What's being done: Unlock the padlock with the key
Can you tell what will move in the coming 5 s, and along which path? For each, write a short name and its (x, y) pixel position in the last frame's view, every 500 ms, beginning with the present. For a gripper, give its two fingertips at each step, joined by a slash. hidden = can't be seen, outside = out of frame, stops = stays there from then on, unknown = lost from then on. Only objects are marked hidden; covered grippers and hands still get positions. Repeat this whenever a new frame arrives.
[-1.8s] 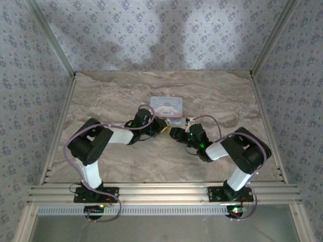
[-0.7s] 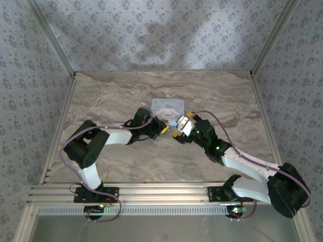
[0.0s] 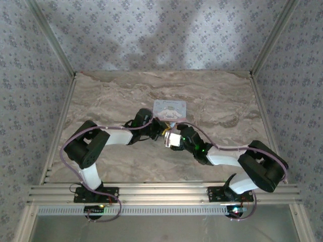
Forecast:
robot's left gripper: (169, 129)/(169, 128) (169, 129)/(169, 128) (169, 129)/(169, 128) (169, 128)/(169, 128) (169, 128)/(169, 128) (169, 127)/(169, 127) (168, 127)/(168, 126) (167, 129)/(168, 126) (159, 125)/(162, 121) (152, 124)/(158, 118) (143, 121)/(153, 114)
robot's right gripper: (171, 140)/(175, 126) (170, 136)/(173, 128) (170, 132)/(171, 128) (170, 131)/(171, 130) (170, 130)/(170, 130) (170, 129)/(170, 129) (169, 129)/(169, 128) (168, 129)/(169, 129) (170, 129)/(170, 128) stops

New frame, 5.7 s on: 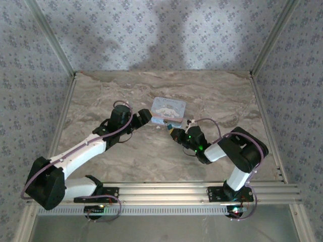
blue cartoon tin box: (168, 111) (168, 111) (168, 111) (168, 111) (168, 111) (168, 111) (169, 112) (167, 117) (165, 118) stops
small blue padlock: (169, 126) (167, 127) (165, 127) (164, 128) (164, 128) (164, 128) (165, 128) (164, 132) (165, 132) stops
small silver key: (171, 130) (167, 131) (163, 131) (161, 132) (161, 132) (161, 132) (162, 132) (160, 134) (162, 135) (164, 135) (164, 135)
robot's left gripper: (139, 121)/(150, 114) (139, 121)/(150, 114) (139, 122)/(149, 115) (137, 122)/(148, 115) (133, 119)/(144, 111) (143, 106)/(154, 100) (151, 109)/(158, 105) (149, 117)/(155, 113) (146, 119)/(152, 115) (144, 122)/(151, 117) (144, 122)/(151, 117)
robot's right gripper: (171, 131)/(171, 131) (171, 131)/(172, 132) (171, 131)/(172, 133) (172, 130)/(176, 134) (175, 126)/(186, 132) (180, 125)/(193, 129) (178, 129)/(190, 130) (171, 130)/(180, 131) (166, 129)/(174, 129) (168, 127)/(175, 126) (165, 129)/(172, 128)

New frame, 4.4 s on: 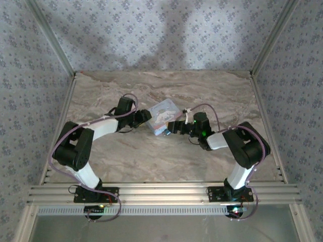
small blue padlock: (167, 132) (167, 131) (167, 131) (167, 131) (166, 132) (167, 133) (168, 133) (170, 130) (175, 126) (183, 129) (194, 141)
small silver key: (164, 135) (164, 135) (164, 135) (164, 135) (164, 137) (165, 137) (166, 137) (168, 134) (172, 130) (181, 133) (193, 145)
robot's left gripper: (144, 121)/(151, 117) (144, 121)/(151, 117) (144, 122)/(151, 117) (144, 122)/(151, 117) (144, 121)/(150, 117) (144, 121)/(150, 117) (144, 122)/(150, 117) (144, 122)/(150, 117) (142, 124)/(150, 118) (132, 115)/(144, 108) (112, 112)/(126, 105)
robot's right gripper: (167, 124)/(175, 123) (166, 129)/(173, 128) (164, 128)/(170, 127) (165, 128)/(169, 128) (167, 129)/(168, 129) (168, 129)/(168, 129) (170, 129)/(170, 129) (171, 127)/(172, 127) (175, 123)/(176, 123) (184, 123)/(184, 123) (195, 135)/(195, 135)

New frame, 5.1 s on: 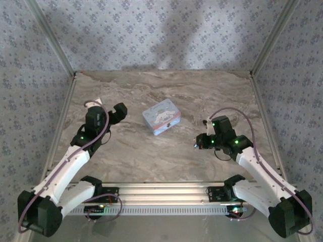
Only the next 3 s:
small blue padlock: (196, 144) (196, 157) (193, 158) stops
small silver key: (195, 148) (195, 161) stops
robot's left gripper: (108, 113)/(122, 105) (104, 114)/(119, 106) (103, 115)/(117, 106) (86, 114)/(103, 106) (80, 120)/(98, 114) (84, 122)/(101, 118) (87, 119)/(103, 116)
robot's right gripper: (197, 140)/(197, 140) (196, 153)/(197, 154) (194, 148)/(199, 149) (209, 127)/(223, 130) (227, 122)/(244, 128) (224, 116)/(241, 120) (212, 117)/(228, 116)

